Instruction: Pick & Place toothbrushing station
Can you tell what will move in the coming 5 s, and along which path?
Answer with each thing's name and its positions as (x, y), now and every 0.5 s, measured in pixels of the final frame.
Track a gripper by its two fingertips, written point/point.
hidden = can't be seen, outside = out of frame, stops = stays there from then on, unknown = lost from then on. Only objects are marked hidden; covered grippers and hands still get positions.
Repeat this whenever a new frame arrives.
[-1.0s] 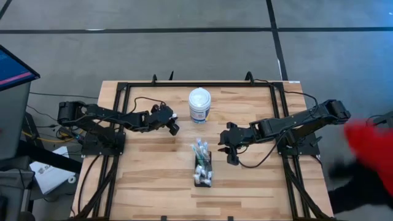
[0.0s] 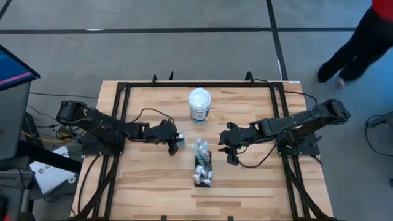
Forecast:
small teal mouthwash bottle with white cap: (181, 141) (185, 156) (189, 164) (192, 164) (193, 162) (195, 161) (197, 162) (198, 162) stops
robot's left gripper: (181, 135)/(182, 138) (184, 150)/(185, 153) (189, 160)/(189, 163) (192, 159)/(192, 162) (193, 156)/(193, 160) (194, 157)/(194, 161) (197, 159)/(196, 164) (198, 158)/(198, 162) (198, 158)/(197, 162) (198, 160)/(198, 164) (198, 161)/(197, 165)

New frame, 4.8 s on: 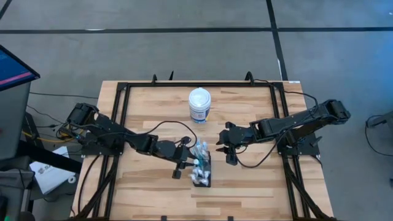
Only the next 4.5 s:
robot's left gripper: (198, 160)/(197, 164) (199, 160)/(198, 164) (200, 158)/(199, 164) (201, 158)/(200, 164) (187, 146)/(187, 151) (172, 136)/(172, 140) (165, 131)/(165, 136) (161, 133)/(160, 138) stops
robot's right gripper: (217, 150)/(217, 145) (217, 150)/(217, 145) (217, 150)/(217, 145) (217, 150)/(217, 145) (220, 147)/(220, 143) (229, 136)/(229, 134) (238, 130)/(238, 128) (244, 131)/(244, 128) (245, 134)/(245, 131) (245, 134)/(245, 131)

